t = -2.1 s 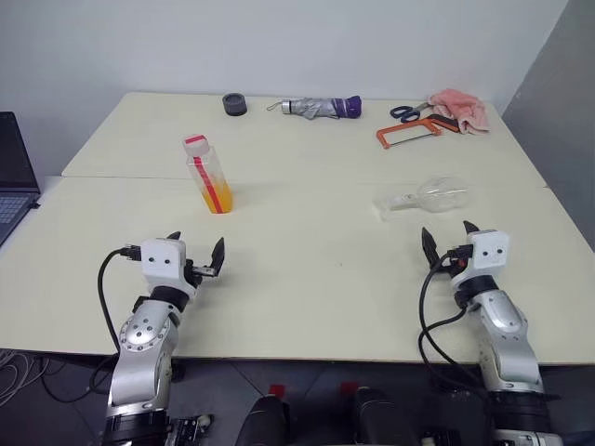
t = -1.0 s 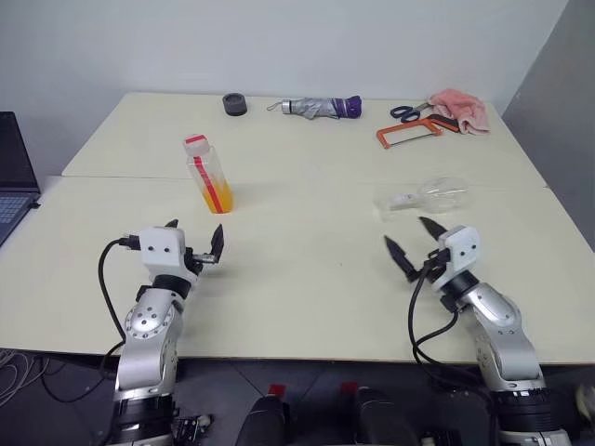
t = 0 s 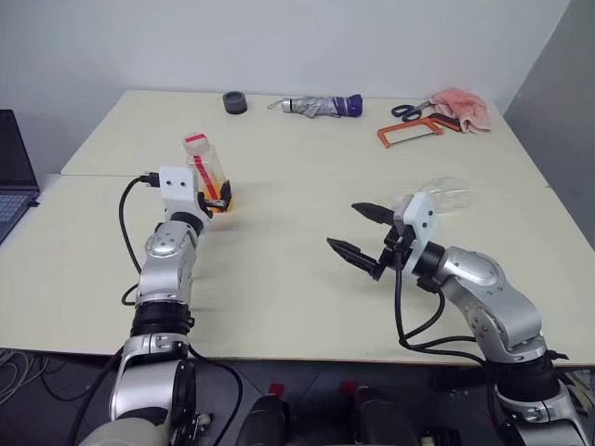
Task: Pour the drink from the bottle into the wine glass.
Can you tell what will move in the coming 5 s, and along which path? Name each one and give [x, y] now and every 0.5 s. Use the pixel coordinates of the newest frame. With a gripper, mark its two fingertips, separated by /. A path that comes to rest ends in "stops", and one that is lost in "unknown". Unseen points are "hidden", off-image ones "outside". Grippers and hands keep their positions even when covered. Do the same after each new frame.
clear plastic bottle with red stripe: [209, 177] [209, 177] [209, 177] [211, 177] [233, 181] [308, 211] [339, 237] [339, 242] stops
bottle cap with red stripe: [195, 144] [195, 144] [195, 144] [197, 143] [224, 147] [303, 176] [338, 203] [341, 211] [343, 213] stops
left gripper: [186, 177]/[229, 180] [188, 160]/[231, 163] [190, 158]/[232, 160] [193, 156]/[231, 158] [222, 159]/[245, 163] [306, 187]/[325, 202] [347, 215]/[355, 240] [350, 220]/[357, 245] stops
right gripper: [326, 239]/[351, 205] [320, 232]/[345, 199] [313, 228]/[339, 193] [312, 228]/[338, 193] [320, 228]/[345, 193] [340, 225]/[369, 189] [321, 220]/[352, 183] [316, 220]/[343, 187] [324, 220]/[338, 196] [334, 227]/[350, 192] [324, 214]/[361, 185]

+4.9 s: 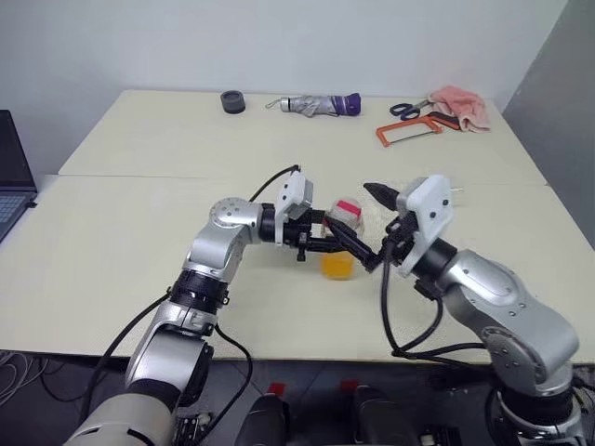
clear plastic bottle with red stripe: [340, 242] [342, 242] [344, 247] [343, 237] [352, 232] [353, 233] [353, 235] stops
bottle cap with red stripe: [347, 212] [350, 212] [353, 220] [351, 209] [362, 203] [365, 207] [365, 208] [364, 210] [361, 208] stops
left gripper: [353, 220]/[359, 245] [355, 220]/[361, 246] [359, 228]/[363, 254] [358, 217]/[363, 242] [368, 211]/[373, 236] [369, 215]/[374, 240] [369, 217]/[373, 242] [368, 219]/[372, 244] [365, 216]/[369, 242] stops
right gripper: [324, 216]/[363, 185] [324, 204]/[351, 188] [331, 226]/[339, 202] [349, 219]/[375, 187] [344, 197]/[389, 184] [339, 199]/[382, 188] [340, 208]/[368, 192] [341, 216]/[354, 196] [344, 218]/[369, 185] [334, 214]/[367, 179] [343, 214]/[377, 185]

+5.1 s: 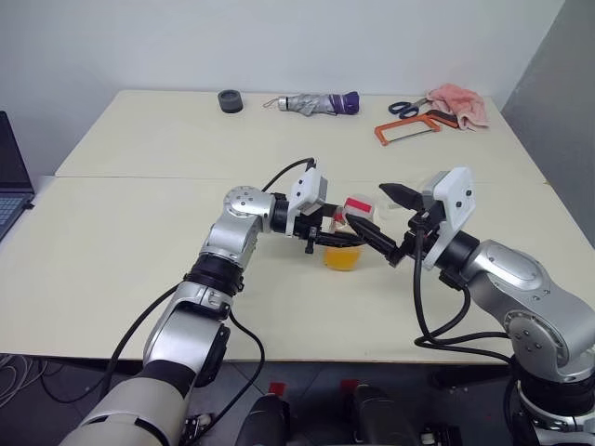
clear plastic bottle with red stripe: [349, 235] [347, 235] [347, 233] [347, 232] [347, 232] [347, 232] [348, 232] [348, 232] [348, 231] [341, 228] [305, 202]
bottle cap with red stripe: [358, 208] [358, 208] [357, 206] [356, 205] [356, 205] [356, 205] [356, 205] [359, 200] [395, 198] [474, 252] [494, 280]
left gripper: [363, 216]/[367, 242] [363, 215]/[366, 241] [361, 214]/[366, 240] [360, 213]/[365, 239] [361, 213]/[365, 239] [361, 213]/[366, 239] [361, 213]/[366, 239] [361, 212]/[367, 238] [361, 211]/[367, 237] [353, 208]/[360, 232] [308, 181]/[323, 199]
right gripper: [345, 214]/[378, 186] [347, 216]/[380, 187] [351, 218]/[383, 189] [350, 221]/[382, 192] [346, 223]/[375, 192] [343, 218]/[368, 191] [340, 212]/[360, 190] [341, 204]/[360, 185] [376, 200]/[399, 185] [452, 250]/[481, 242] [426, 264]/[457, 246]

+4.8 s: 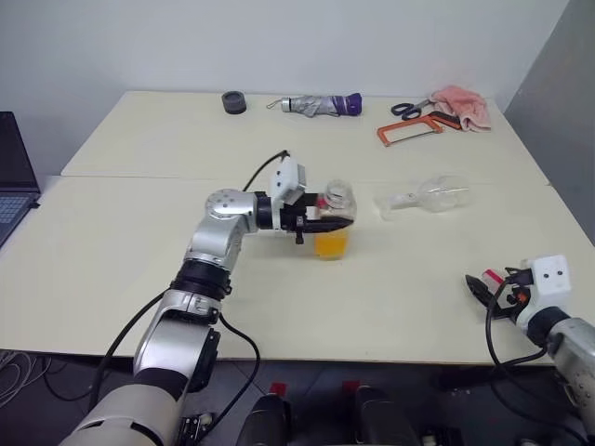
clear plastic bottle with red stripe: [335, 220] [261, 175] [215, 179] [196, 182] [195, 182] [195, 182] [195, 182] [192, 183] stops
clear wine glass: [426, 197] [426, 197] [426, 197] [426, 197] [426, 197] [426, 197] [425, 197] [422, 196] [421, 191] [427, 169] [411, 182]
left gripper: [346, 199]/[354, 222] [252, 155]/[277, 164] [199, 169]/[236, 175] [180, 187]/[222, 192] [183, 208]/[224, 213] [208, 228]/[241, 242] [270, 223]/[291, 251] [292, 224]/[306, 258] [290, 226]/[305, 260] [292, 228]/[307, 262] [294, 229]/[308, 264]
right gripper: [466, 275]/[500, 267] [365, 248]/[392, 216] [304, 230]/[331, 198] [283, 231]/[310, 200] [299, 245]/[326, 216] [348, 243]/[374, 228] [397, 201]/[406, 219] [401, 182]/[409, 210] [397, 174]/[405, 202] [395, 182]/[401, 193] [387, 201]/[394, 203]

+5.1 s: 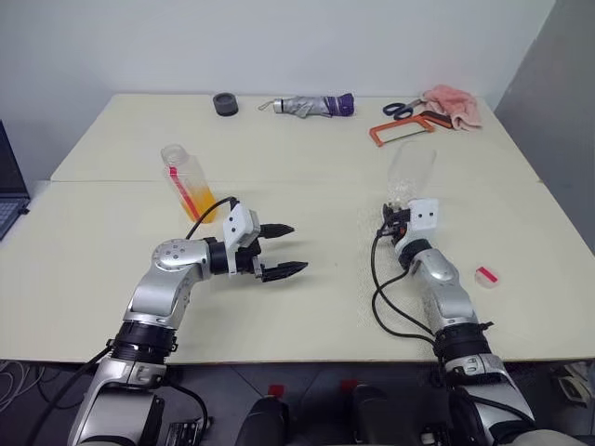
clear wine glass: [407, 186] [380, 192] [304, 203] [288, 205] [288, 205] [288, 205] [288, 205] [290, 205] [296, 204] stops
left gripper: [295, 230]/[309, 264] [271, 231]/[289, 262] [244, 229]/[267, 258] [228, 221]/[253, 251] [224, 212]/[250, 243] [225, 209]/[251, 240] [225, 206]/[251, 238] [212, 212]/[243, 240] [172, 230]/[213, 241] [159, 210]/[201, 218] [177, 196]/[214, 206]
right gripper: [386, 205]/[392, 206] [363, 207]/[370, 208] [293, 220]/[303, 218] [278, 224]/[289, 220] [277, 228]/[292, 220] [278, 235]/[298, 219] [278, 242]/[303, 218] [312, 253]/[335, 225] [330, 281]/[349, 240] [323, 276]/[344, 235] [318, 273]/[338, 232]

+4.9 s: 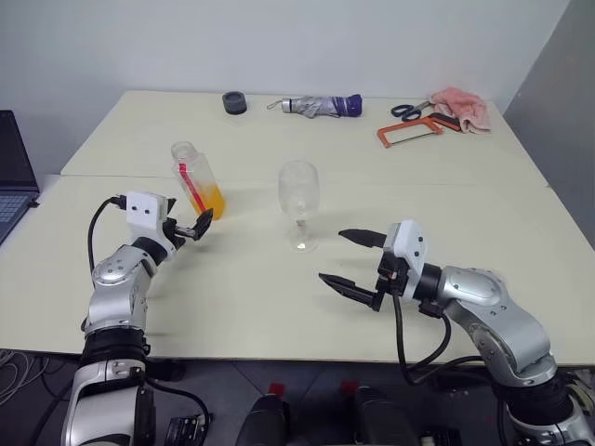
clear plastic bottle with red stripe: [199, 181] [199, 181] [201, 180] [233, 160] [261, 140] [260, 142] [262, 130] [261, 120] [260, 119] [255, 122] [249, 126]
left gripper: [176, 199]/[213, 208] [180, 186]/[218, 196] [185, 176]/[212, 182] [220, 152]/[246, 165] [253, 125]/[272, 148] [261, 126]/[265, 152] [266, 115]/[264, 143] [266, 103]/[264, 132] [265, 103]/[262, 132] [255, 107]/[261, 134] [243, 113]/[259, 136]
right gripper: [318, 273]/[338, 232] [317, 271]/[337, 230] [316, 277]/[336, 235] [315, 258]/[339, 218] [315, 235]/[345, 199] [316, 229]/[348, 195] [316, 227]/[348, 193] [315, 226]/[347, 193] [315, 226]/[347, 193] [313, 227]/[344, 193] [311, 229]/[341, 193]

